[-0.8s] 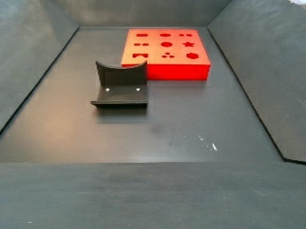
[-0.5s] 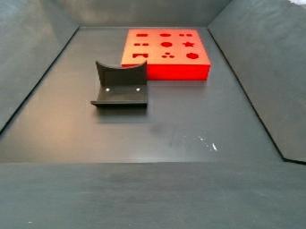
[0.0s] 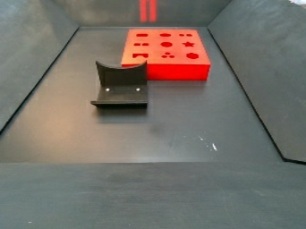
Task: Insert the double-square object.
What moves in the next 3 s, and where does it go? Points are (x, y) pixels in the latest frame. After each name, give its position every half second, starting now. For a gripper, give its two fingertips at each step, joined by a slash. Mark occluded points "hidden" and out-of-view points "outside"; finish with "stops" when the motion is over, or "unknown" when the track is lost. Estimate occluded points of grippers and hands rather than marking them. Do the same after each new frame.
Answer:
red double-square peg: (148, 1) (140, 16) (140, 20) (141, 24) (141, 30) (142, 38) (142, 43)
robot gripper: outside (130, 10)/(149, 10) (131, 14)/(149, 14) (132, 19)/(149, 18) (133, 25)/(150, 25) (134, 34)/(150, 33) (135, 39)/(150, 39)

